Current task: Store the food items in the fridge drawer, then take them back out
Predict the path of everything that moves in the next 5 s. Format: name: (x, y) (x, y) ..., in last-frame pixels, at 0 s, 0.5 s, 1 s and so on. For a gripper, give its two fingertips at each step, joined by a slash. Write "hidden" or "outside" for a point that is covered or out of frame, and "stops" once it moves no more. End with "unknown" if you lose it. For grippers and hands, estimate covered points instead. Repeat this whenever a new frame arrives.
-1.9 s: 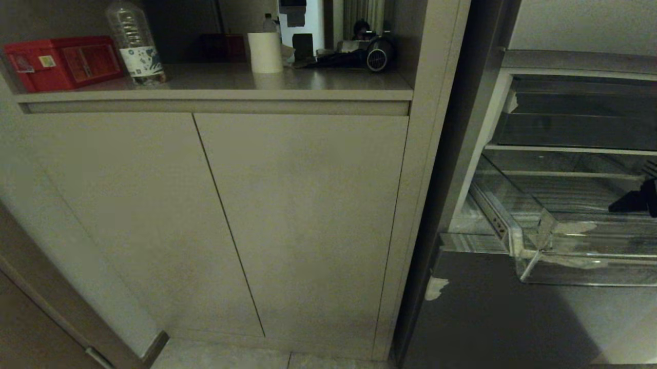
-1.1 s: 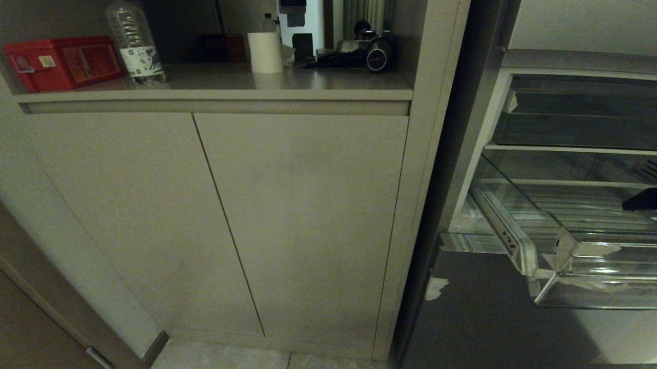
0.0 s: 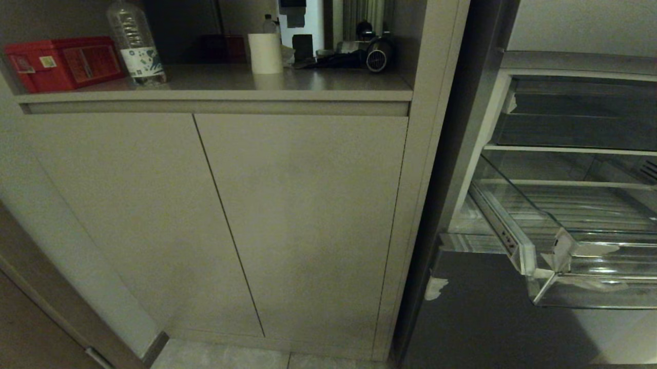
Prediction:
clear plastic fridge drawer: (588, 237) (588, 237) (588, 237) (591, 236) (591, 237) (589, 238) (589, 238) (582, 235) (489, 207) (455, 201) (432, 198)

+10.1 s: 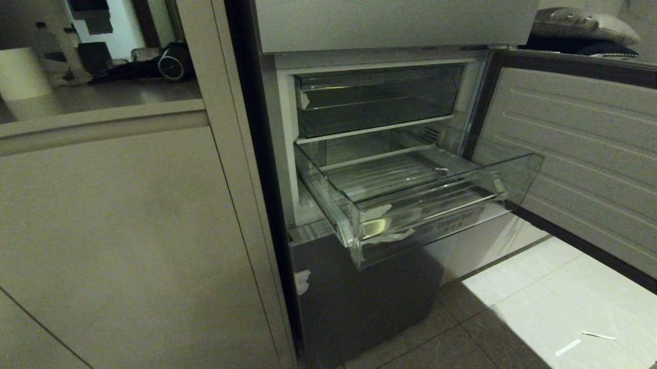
green bell pepper: hidden (633, 199) (552, 127) (487, 114) (469, 121) (439, 168) (450, 174) (460, 181) (465, 184) stops
black robot gripper: outside (622, 195)/(645, 186) (537, 122)/(562, 120) (476, 111)/(498, 109) (459, 112)/(484, 110) (450, 114)/(487, 110) outside outside outside outside outside

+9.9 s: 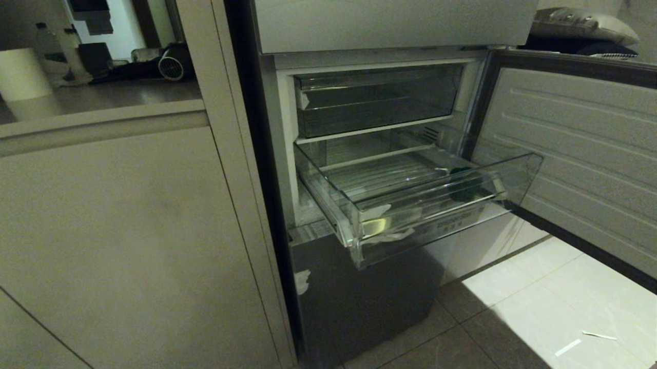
brown onion: hidden (655, 263) (598, 182) (496, 120) (456, 127) (454, 126) (443, 168) (449, 198) (449, 198) (449, 198) (442, 194)
black robot gripper: outside outside (566, 156)/(590, 159) (479, 114)/(503, 116) (443, 121)/(465, 122) (441, 120)/(463, 121) (432, 115)/(465, 115) (428, 129)/(454, 127) (465, 184)/(471, 182) (495, 225)/(499, 223) (471, 200)/(475, 198)

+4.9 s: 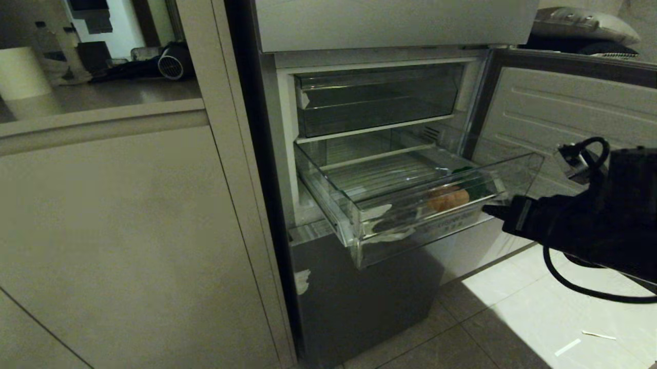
clear plastic fridge drawer: (408, 196) (391, 181) (380, 171) (376, 166) stops
green bell pepper: (471, 188) (446, 173) (424, 161) (416, 156) stops
brown onion: (449, 198) (425, 182) (405, 168) (396, 163) stops
black robot gripper: (483, 209)/(487, 207) (441, 176)/(445, 175) (418, 167)/(422, 165) (409, 158)/(413, 157) (405, 153)/(409, 151) (430, 173)/(434, 171) (473, 208)/(477, 205) (517, 243)/(521, 240) (536, 278)/(540, 275) (545, 277)/(550, 273) (530, 271)/(535, 267)

